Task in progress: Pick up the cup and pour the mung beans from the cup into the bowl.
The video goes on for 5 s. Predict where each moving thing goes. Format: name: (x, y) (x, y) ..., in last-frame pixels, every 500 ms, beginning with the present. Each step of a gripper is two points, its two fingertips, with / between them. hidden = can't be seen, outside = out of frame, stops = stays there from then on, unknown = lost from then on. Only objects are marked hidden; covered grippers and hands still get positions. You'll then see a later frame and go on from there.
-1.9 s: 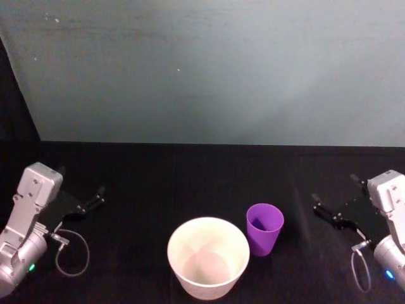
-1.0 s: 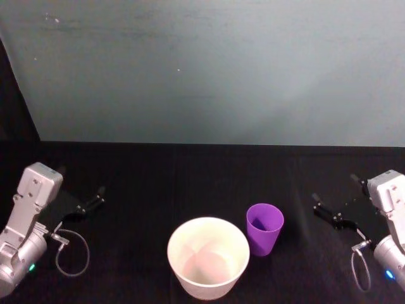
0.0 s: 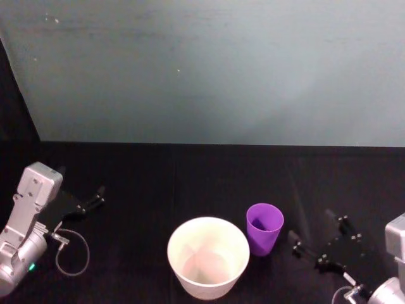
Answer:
purple cup: (264, 229) (264, 229) (263, 228) (261, 227) (261, 227) (261, 226) (261, 226) (264, 221) (281, 197) (295, 169) (300, 151)
robot's right gripper: (293, 237)/(327, 216) (266, 246)/(297, 224) (255, 236)/(284, 215) (248, 232)/(277, 211) (244, 229)/(273, 208) (242, 228)/(271, 207) (244, 226)/(269, 209) (248, 224)/(269, 209) (263, 201)/(286, 185) (280, 164)/(306, 148) (282, 149)/(308, 133)

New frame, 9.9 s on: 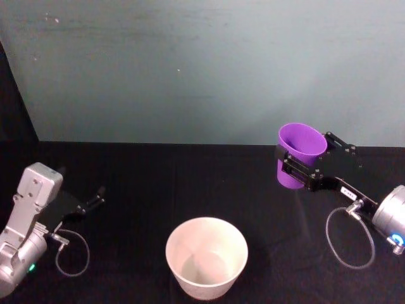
purple cup: (299, 155) (299, 155) (299, 155) (299, 155) (299, 155) (299, 155) (291, 155) (280, 159) (261, 176) (249, 189) (246, 199)
robot's right gripper: (281, 152)/(307, 136) (281, 152)/(307, 136) (281, 152)/(307, 136) (281, 152)/(307, 136) (281, 152)/(307, 136) (281, 152)/(307, 136) (281, 152)/(307, 136) (264, 159)/(287, 140) (249, 190)/(266, 162) (239, 208)/(249, 176) (237, 216)/(241, 184)

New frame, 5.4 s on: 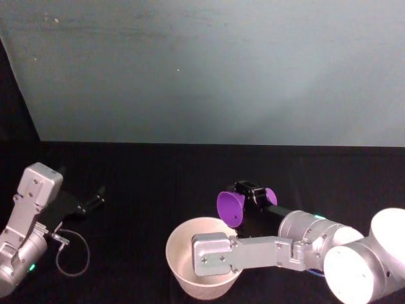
purple cup: (245, 205) (246, 205) (246, 204) (247, 204) (249, 200) (258, 194) (276, 194) (285, 201) (283, 206) (285, 206) (276, 208)
robot's right gripper: (234, 223)/(233, 191) (228, 225)/(220, 195) (235, 227)/(223, 199) (242, 224)/(228, 198) (246, 218)/(228, 195) (250, 213)/(234, 188) (268, 204)/(278, 172) (270, 214)/(289, 189) (270, 215)/(289, 190) (271, 215)/(290, 190) (261, 213)/(279, 192)

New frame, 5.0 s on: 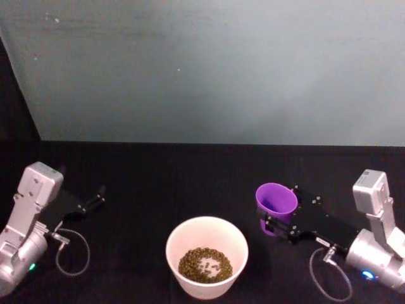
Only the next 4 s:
purple cup: (276, 208) (271, 218) (271, 220) (271, 223) stops
robot's right gripper: (261, 213)/(279, 192) (256, 220)/(274, 202) (258, 222)/(275, 205) (258, 224)/(275, 206) (256, 227)/(279, 203) (262, 210)/(288, 187) (304, 197)/(340, 184) (328, 204)/(366, 196) (327, 204)/(365, 196)

